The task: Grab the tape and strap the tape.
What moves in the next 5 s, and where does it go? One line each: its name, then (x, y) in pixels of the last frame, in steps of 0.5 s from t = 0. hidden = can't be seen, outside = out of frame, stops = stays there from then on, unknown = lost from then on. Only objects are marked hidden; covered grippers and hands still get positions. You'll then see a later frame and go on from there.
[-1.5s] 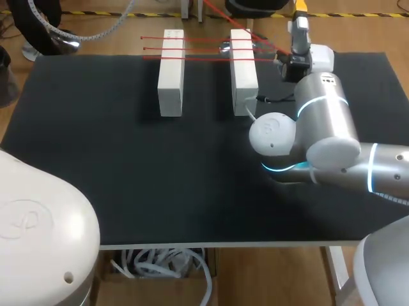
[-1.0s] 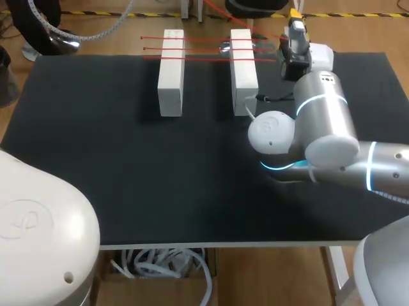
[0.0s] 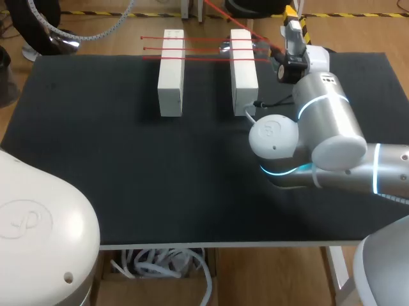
red zip tie: (245, 28) (246, 28) (247, 28) (247, 29) (249, 26) (252, 25) stops
robot's right gripper: (280, 30) (284, 31) (293, 31) (296, 31) (299, 30) (298, 30) (297, 30) (294, 33) (293, 35) (291, 35) (296, 34)

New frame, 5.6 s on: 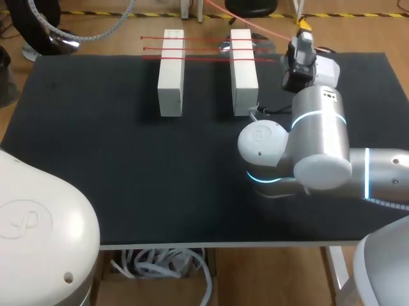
red zip tie: (254, 25) (255, 23) (256, 21) (258, 19) (256, 21) (254, 24) (252, 23) (250, 21) (249, 18) (247, 23) (243, 28)
robot's right gripper: (297, 36) (302, 34) (303, 31) (304, 30) (302, 30) (298, 29) (297, 28) (298, 27) (297, 26) (296, 26) (289, 30)

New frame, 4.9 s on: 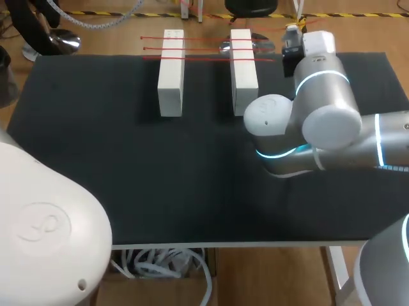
red zip tie: (246, 27) (233, 35) (225, 48) (222, 47) (221, 48) (222, 50) stops
robot's right gripper: (292, 29) (282, 30) (267, 29) (262, 27) (259, 24) stops

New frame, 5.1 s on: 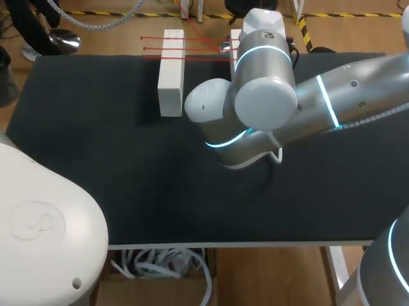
red zip tie: (224, 50) (222, 47) (222, 41) (220, 29) (216, 22) (214, 20) (213, 19) (213, 17) (212, 14) (211, 12) (209, 12)
robot's right gripper: (258, 25) (255, 21) (253, 22) (259, 15) (251, 16) (241, 13) (241, 12) (244, 4) outside outside outside

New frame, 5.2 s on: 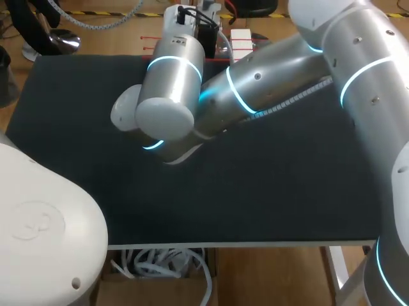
red zip tie: (208, 11) (207, 11) (207, 11) (206, 11) (205, 13) (205, 14) (205, 15) (204, 15) (204, 16) (202, 15) (198, 12)
robot's right gripper: outside outside outside outside outside outside outside (199, 1) (199, 0) outside outside

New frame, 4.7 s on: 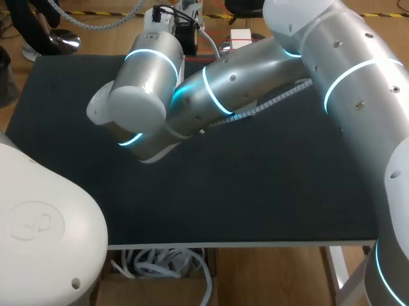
red zip tie: (201, 14) (196, 11) (195, 12) (194, 12) stops
robot's right gripper: outside outside outside outside outside outside outside outside outside outside (181, 2)

